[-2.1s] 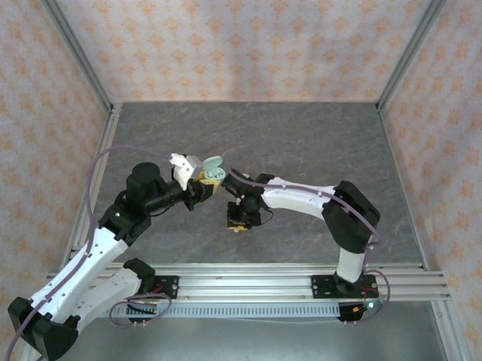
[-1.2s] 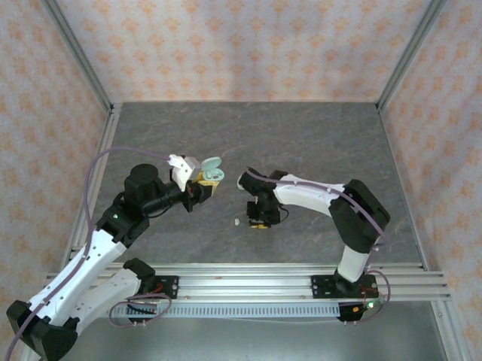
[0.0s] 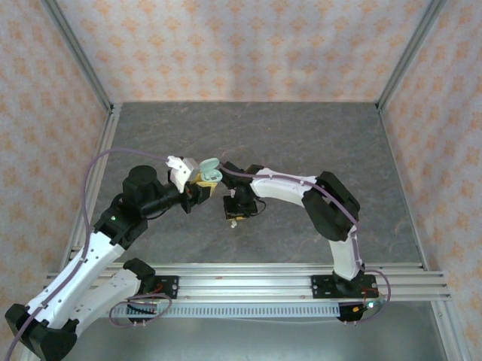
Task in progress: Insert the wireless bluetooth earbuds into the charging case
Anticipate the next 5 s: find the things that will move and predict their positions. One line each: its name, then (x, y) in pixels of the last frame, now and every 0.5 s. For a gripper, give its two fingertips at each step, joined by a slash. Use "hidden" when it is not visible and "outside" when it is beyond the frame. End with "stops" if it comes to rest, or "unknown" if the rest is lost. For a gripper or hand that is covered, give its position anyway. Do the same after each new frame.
robot's right gripper: (231, 218)/(237, 218) (232, 220)/(238, 220) (233, 225)/(238, 224) (237, 220)/(239, 220) (258, 194)/(260, 194) (261, 162)/(263, 162) (236, 163)/(239, 162) (230, 167)/(232, 166) (228, 169)/(230, 168) (227, 170)/(230, 169) (223, 174)/(229, 171)

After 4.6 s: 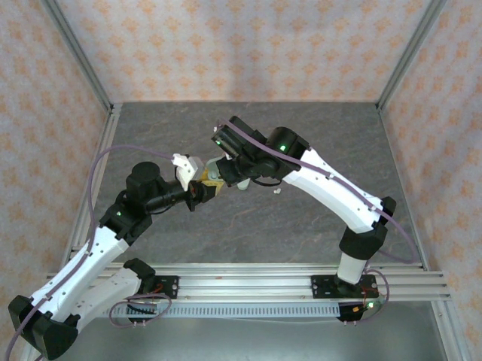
mint green charging case: (217, 168) (217, 168) (218, 167) (219, 166) (223, 164) (226, 163) (230, 162) stops
mint green earbud: hidden hidden hidden (225, 170) (229, 169) (232, 168) (235, 166) (238, 165) hidden hidden hidden
robot's left gripper: (216, 174)/(221, 181) (216, 174)/(221, 181) (216, 174)/(221, 181) (218, 171)/(223, 177) (224, 171)/(228, 178) (229, 169)/(234, 175) (232, 167)/(236, 173) (232, 167)/(236, 173) (232, 166)/(236, 173) (232, 163)/(237, 169) (231, 160)/(236, 166)
robot's right gripper: (226, 171)/(230, 169) (222, 174)/(230, 171) (223, 173)/(232, 169) (241, 163)/(251, 159) (249, 146)/(259, 147) (240, 151)/(252, 153) (247, 148)/(259, 151) (238, 145)/(248, 149) (248, 166)/(259, 169) (241, 156)/(249, 164) (233, 155)/(237, 160)

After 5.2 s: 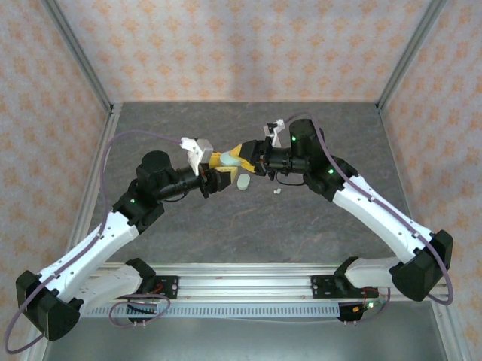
mint green charging case: (230, 159) (242, 145) (268, 149) (267, 157) (268, 159) stops
mint green charging case: (243, 181) (243, 181) (243, 181) (243, 181) hidden hidden hidden hidden (251, 179) (254, 181) (259, 182)
robot's left gripper: (230, 159)/(237, 168) (219, 158)/(237, 182) (200, 157)/(225, 171) (201, 159)/(226, 166) (210, 171)/(233, 178) (230, 179)/(249, 184) (235, 182)/(252, 188) (238, 184)/(245, 186) (242, 181)/(248, 185) (253, 185)/(258, 190) (256, 187)/(261, 192)
robot's right gripper: (234, 155)/(236, 159) (246, 141)/(248, 145) (271, 145)/(274, 149) (269, 154)/(273, 157) (276, 156)/(286, 162) (288, 158)/(299, 165) (292, 162)/(304, 169) (289, 162)/(301, 170) (278, 167)/(287, 177) (263, 173)/(272, 182) (260, 178)/(269, 186)

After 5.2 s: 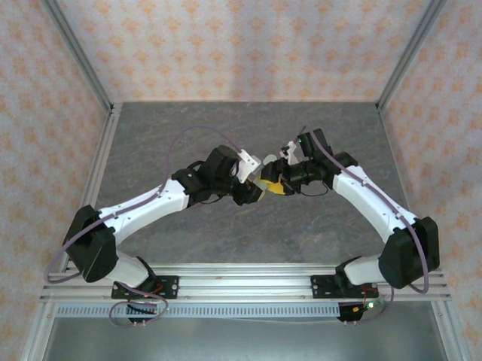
mint green charging case: (261, 182) (258, 169) (255, 156) (252, 144) (252, 143) (252, 143) (252, 142) (253, 142) (253, 142) (252, 143) (245, 148)
robot's left gripper: (257, 187)/(262, 192) (255, 186)/(260, 191) (224, 158)/(238, 166) (225, 149)/(240, 162) (243, 143)/(253, 156) (247, 141)/(255, 152) (248, 142)/(255, 152) (248, 140)/(256, 151) (251, 143)/(256, 150) (251, 145)/(254, 150) (243, 149)/(247, 155)
robot's right gripper: (259, 180)/(268, 187) (260, 182)/(262, 184) (259, 160)/(260, 163) (258, 143)/(258, 146) (258, 142)/(258, 146) (257, 142)/(258, 146) (259, 142)/(259, 145) (259, 142)/(259, 145) (259, 142)/(259, 145) (258, 140)/(259, 147) (260, 137)/(263, 150)

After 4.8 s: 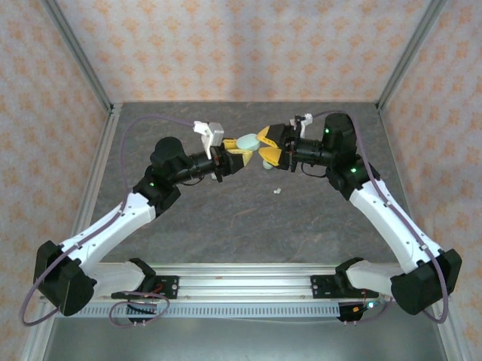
mint green charging case: (248, 143) (241, 156) (240, 162) (241, 163) (242, 164) (242, 163) (241, 163) (241, 162) (241, 162) (242, 160) (242, 157)
robot's left gripper: (246, 145)/(250, 151) (239, 158)/(242, 164) (238, 164)/(241, 171) (240, 169)/(242, 176) (241, 168)/(243, 175) (242, 168)/(244, 174) (241, 167)/(243, 174) (241, 168)/(243, 175) (241, 167)/(243, 174) (242, 169)/(244, 176) (243, 163)/(246, 175)
robot's right gripper: (258, 137)/(260, 150) (268, 143)/(273, 146) (250, 171)/(258, 160) (246, 171)/(253, 158) (244, 174)/(250, 160) (245, 169)/(249, 160) (242, 160)/(248, 152) (240, 152)/(246, 147) (240, 153)/(243, 149) (243, 149)/(245, 147) (244, 147)/(245, 146)

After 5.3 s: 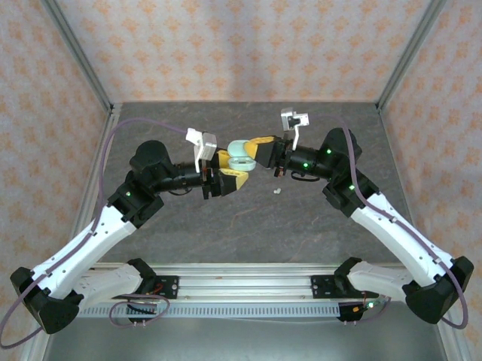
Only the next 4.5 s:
mint green charging case: (241, 155) (247, 162) (248, 162) (247, 161) (247, 161) (246, 162) (242, 163) (235, 166) (219, 174) (211, 178)
robot's left gripper: (244, 160)/(247, 173) (238, 161)/(244, 182) (245, 160)/(250, 179) (246, 157)/(250, 177) (246, 158)/(250, 176) (247, 165)/(249, 173) (241, 165)/(244, 173) (234, 167)/(237, 173) (216, 176)/(221, 181) (206, 184)/(211, 190)
robot's right gripper: (246, 146)/(246, 145) (251, 152)/(252, 151) (251, 152)/(252, 150) (251, 151)/(252, 149) (251, 152)/(252, 150) (250, 154)/(253, 147) (249, 158)/(254, 146) (248, 157)/(255, 147) (246, 141)/(259, 141) (217, 158)/(225, 159)

